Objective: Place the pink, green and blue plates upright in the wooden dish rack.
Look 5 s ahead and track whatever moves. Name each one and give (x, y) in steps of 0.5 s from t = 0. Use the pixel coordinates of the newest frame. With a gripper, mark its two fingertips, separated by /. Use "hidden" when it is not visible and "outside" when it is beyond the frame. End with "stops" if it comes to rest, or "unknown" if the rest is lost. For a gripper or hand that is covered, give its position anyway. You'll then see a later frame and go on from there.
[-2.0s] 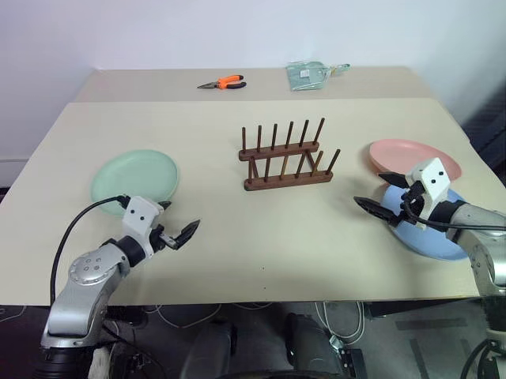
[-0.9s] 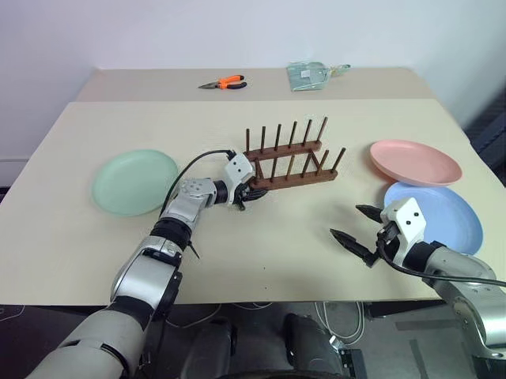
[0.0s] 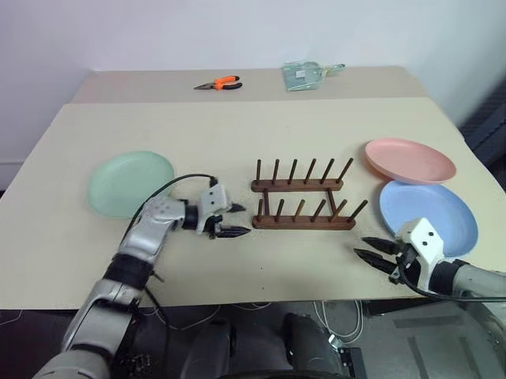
wooden dish rack: (304, 199) (309, 186) (305, 167) stops
pink plate: (416, 163) (416, 163) (416, 163) (412, 148) (403, 111) (394, 74) (366, 117) (356, 141) stops
green plate: (136, 182) (136, 182) (136, 182) (136, 182) (136, 182) (136, 182) (136, 182) (136, 182) (136, 182) (154, 168) (261, 110)
left gripper: (246, 209)/(251, 231) (271, 216)/(277, 224) (268, 199)/(275, 207) (274, 208)/(279, 216) (273, 203)/(278, 212) (271, 199)/(276, 208) (268, 195)/(277, 208) (214, 169)/(235, 190) (99, 183)/(109, 177) (108, 182)/(118, 177) (210, 103)/(214, 99)
right gripper: (361, 238)/(353, 249) (346, 212)/(339, 216) (367, 178)/(353, 192) (397, 142)/(376, 168) (392, 119)/(378, 134) (387, 96)/(380, 99) (376, 119)/(363, 125) (396, 95)/(363, 118) (274, 154)/(264, 202) (277, 156)/(266, 201) (266, 148)/(267, 171)

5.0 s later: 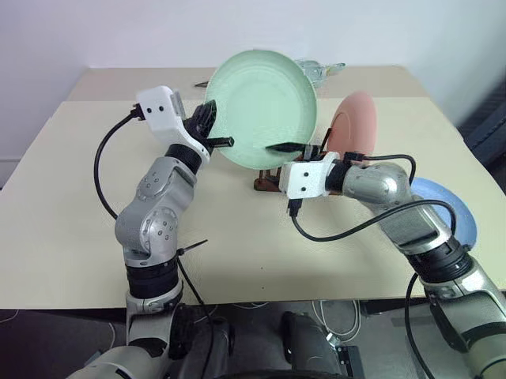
green plate: (261, 110) (263, 114) (315, 66) (309, 111) (318, 128) (335, 141) stops
blue plate: (434, 220) (434, 220) (434, 220) (434, 220) (434, 220) (435, 218) (438, 212) (492, 34) (310, 77) (280, 100) (272, 128)
left gripper: (210, 103)/(214, 99) (152, 97)/(170, 81) (226, 190)/(242, 204) (248, 203)/(262, 217) (255, 203)/(269, 219) (264, 204)/(277, 222) (265, 203)/(277, 222) (259, 196)/(272, 214) (220, 181)/(235, 196) (213, 180)/(228, 194) (213, 179)/(228, 194)
right gripper: (266, 148)/(267, 171) (261, 159)/(264, 166) (320, 76)/(308, 78) (315, 98)/(303, 102) (355, 97)/(328, 112) (431, 159)/(396, 182) (416, 203)/(405, 215) (474, 48)/(466, 52) (314, 47)/(308, 49) (290, 62)/(284, 64) (281, 78)/(274, 79)

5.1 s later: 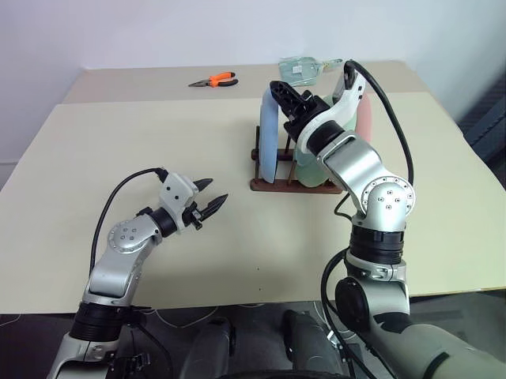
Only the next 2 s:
green plate: (335, 141) (335, 141) (335, 141) (317, 138) (313, 138)
left gripper: (213, 179)/(229, 194) (230, 186)/(244, 201) (266, 208)/(277, 229) (266, 207)/(277, 228) (191, 192)/(205, 206)
right gripper: (278, 81)/(270, 82) (342, 128)/(338, 133) (350, 170)/(348, 174) (331, 158)/(329, 162) (398, 185)/(395, 189)

